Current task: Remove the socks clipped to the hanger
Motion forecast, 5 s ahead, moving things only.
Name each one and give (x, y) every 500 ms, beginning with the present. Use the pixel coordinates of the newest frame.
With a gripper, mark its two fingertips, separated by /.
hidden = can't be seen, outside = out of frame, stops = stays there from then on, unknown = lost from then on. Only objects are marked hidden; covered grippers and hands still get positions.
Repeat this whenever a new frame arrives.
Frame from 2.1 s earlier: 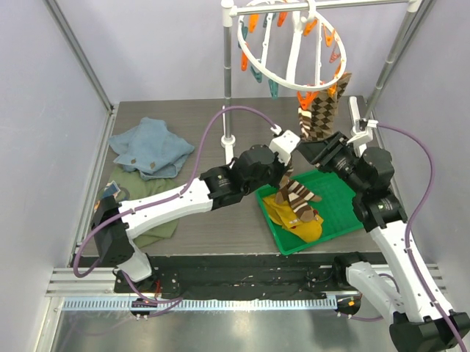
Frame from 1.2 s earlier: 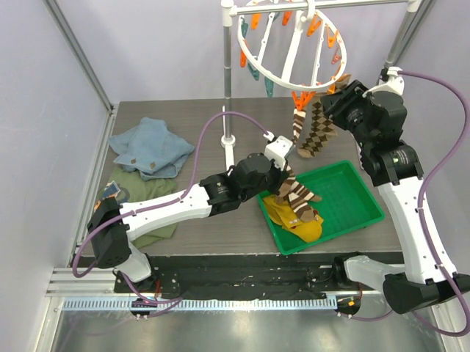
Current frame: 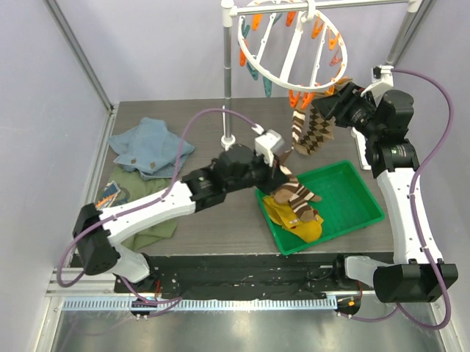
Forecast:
brown striped sock: (288, 155) (275, 157) (270, 156) stops
brown argyle sock: (313, 131) (308, 131) (306, 133) (304, 132) (298, 128) (296, 128) (297, 126) (303, 131) (300, 126) (304, 130) (310, 131)
brown argyle sock: (327, 113) (325, 113) (327, 117) (324, 117) (317, 116) (315, 115) (316, 115) (318, 116) (317, 116) (319, 116) (323, 115)
robot's left gripper: (288, 178)/(289, 178) (272, 168)/(272, 168) (268, 168)/(269, 169) (269, 170)/(269, 170) (270, 173)/(270, 173) (273, 176)/(273, 177) (273, 176)/(273, 176) (270, 172)/(270, 172) (269, 173)/(269, 173) (269, 174)/(269, 174) (267, 171)/(267, 171)
robot's right gripper: (313, 102)/(325, 105) (299, 109)/(307, 108) (300, 102)/(302, 101) (300, 104)/(301, 100) (294, 101)/(292, 104) (287, 98)/(285, 100) (288, 95)/(286, 96) stops

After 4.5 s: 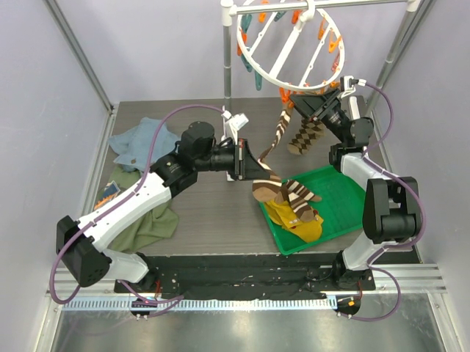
brown striped sock: (270, 161) (270, 159) (269, 156) (268, 154) (267, 153) (268, 155) (273, 158) (276, 160) (279, 159) (282, 147) (286, 154)
brown argyle sock: (304, 131) (311, 131) (311, 130) (307, 126) (314, 130) (304, 128) (301, 131) (301, 131) (306, 127) (307, 123) (309, 123)
brown argyle sock: (319, 116) (323, 115) (324, 113) (323, 112) (325, 113) (325, 112) (322, 117) (322, 117) (326, 114) stops
robot's left gripper: (269, 174)/(269, 174) (267, 171)/(267, 171) (266, 167)/(267, 168) (266, 165)/(266, 165) (263, 163)/(263, 163) (266, 167)/(266, 167) (274, 173)/(274, 173) (279, 175)/(279, 175) (283, 173)/(284, 174) (275, 134)/(290, 141) (286, 121)/(301, 126)
robot's right gripper: (290, 96)/(288, 97) (291, 96)/(289, 95) (293, 96)/(291, 94) (296, 94)/(293, 93) (300, 96)/(296, 99) (317, 95)/(328, 101) (315, 110)/(331, 121) (278, 139)/(294, 146) (281, 149)/(281, 149) (287, 149)/(287, 149) (289, 151)/(289, 151)

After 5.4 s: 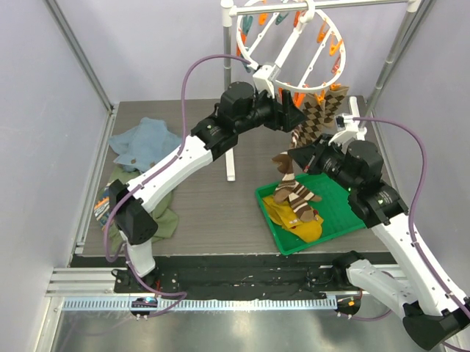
brown striped sock: (289, 158) (292, 158) (292, 164) (291, 177) (297, 191) (302, 209) (303, 211) (306, 211) stops
brown argyle sock: (310, 123) (310, 123) (310, 123) (311, 122) (309, 127) (309, 128) (295, 130) (297, 132) (295, 131) (298, 129) (288, 126)
brown argyle sock: (329, 111) (330, 111) (329, 111) (324, 109) (327, 110) (330, 110) (319, 119) (320, 124) (320, 123) (325, 119) (320, 123)
robot's left gripper: (290, 111)/(306, 116) (289, 108)/(307, 113) (296, 96)/(311, 100) (304, 92)/(308, 92) (302, 97)/(307, 98) (278, 125)/(292, 127) (259, 140)/(277, 145) (245, 147)/(268, 157) (235, 144)/(258, 157) (232, 146)/(256, 160) (240, 145)/(264, 158)
robot's right gripper: (291, 151)/(291, 151) (293, 151)/(293, 151) (294, 151)/(294, 151) (294, 153)/(294, 153) (305, 163)/(305, 163) (304, 202)/(312, 204) (298, 205)/(308, 209) (305, 164)/(325, 170) (290, 127)/(311, 133) (298, 126)/(298, 126) (291, 117)/(291, 117)

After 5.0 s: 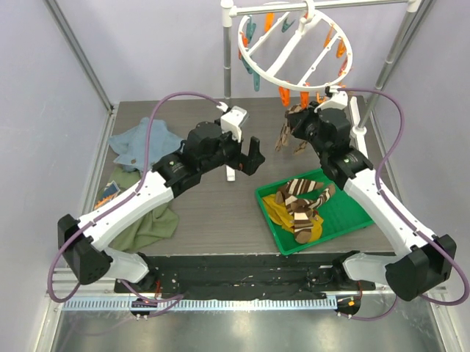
brown argyle sock: (288, 126) (286, 121) (282, 123) (278, 134) (281, 138) (280, 137) (280, 138) (279, 148) (281, 181) (304, 215) (319, 218)
brown argyle sock: (319, 123) (325, 122) (324, 124) (320, 124) (313, 127) (314, 130) (310, 127) (313, 129) (311, 129) (322, 124) (325, 114)
robot's left gripper: (241, 145)/(264, 158) (258, 132)/(281, 146) (275, 145)/(278, 146) (275, 153)/(275, 153) (278, 160)/(278, 160) (279, 161)/(279, 162) (279, 161)/(279, 161) (279, 161)/(279, 161) (287, 178)/(287, 178) (310, 210)/(311, 210) (296, 210)/(314, 219)
robot's right gripper: (291, 116)/(291, 117) (282, 119)/(282, 119) (279, 119)/(279, 119) (293, 113)/(307, 120) (299, 95)/(316, 101) (297, 96)/(316, 99) (289, 97)/(307, 98) (297, 97)/(299, 97) (292, 97)/(307, 99) (316, 118)/(344, 123) (322, 127)/(349, 134)

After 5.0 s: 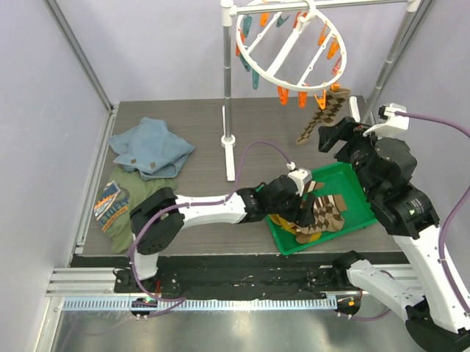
white round clip hanger: (292, 47) (292, 47) (292, 47) (294, 47) (295, 47) (298, 48) (299, 51) stops
brown argyle sock: (325, 114) (329, 110) (328, 112) (327, 116) (322, 116) (319, 120) (306, 134) (303, 136) (302, 134) (296, 140) (289, 149)
robot's left gripper: (297, 211)/(314, 219) (282, 185)/(305, 198) (248, 165)/(273, 175) (237, 168)/(261, 181) (234, 165)/(258, 179) (232, 165)/(257, 179) (234, 161)/(259, 175) (262, 145)/(285, 162) (277, 145)/(298, 163) (292, 152)/(292, 152) (282, 159)/(282, 160)
robot's right gripper: (322, 127)/(349, 133) (314, 128)/(343, 133) (337, 111)/(360, 121) (326, 119)/(348, 121) (318, 118)/(329, 115) (315, 121)/(315, 121) (299, 139)/(299, 139) (299, 138)/(300, 139) (298, 136)/(298, 136) (299, 136)/(305, 140) (320, 96)/(341, 103)

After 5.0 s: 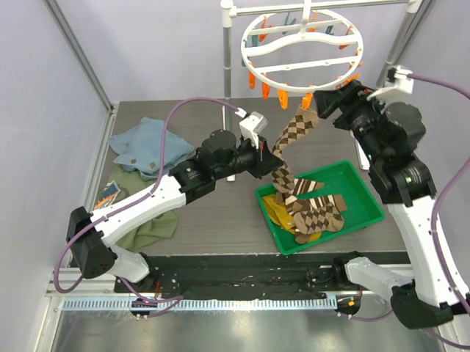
brown argyle sock: (289, 150) (278, 158) (278, 160) (280, 165) (277, 189) (278, 190) (305, 201) (325, 206) stops
robot's left gripper: (281, 160)/(282, 160) (276, 161)/(276, 161) (276, 167)/(276, 167) (277, 166)/(277, 167) (276, 173)/(276, 173) (279, 176)/(279, 176) (311, 188)/(311, 188) (316, 197)/(331, 204) (294, 169)/(319, 181) (236, 165)/(262, 176) (212, 169)/(237, 181)
robot's right gripper: (316, 92)/(338, 99) (288, 104)/(310, 99) (280, 107)/(300, 103) (276, 102)/(293, 99) (288, 97)/(292, 97) (286, 103)/(312, 102) (315, 140)/(343, 141) (336, 149)/(364, 155) (331, 155)/(358, 160) (313, 168)/(337, 168) (311, 166)/(334, 166)

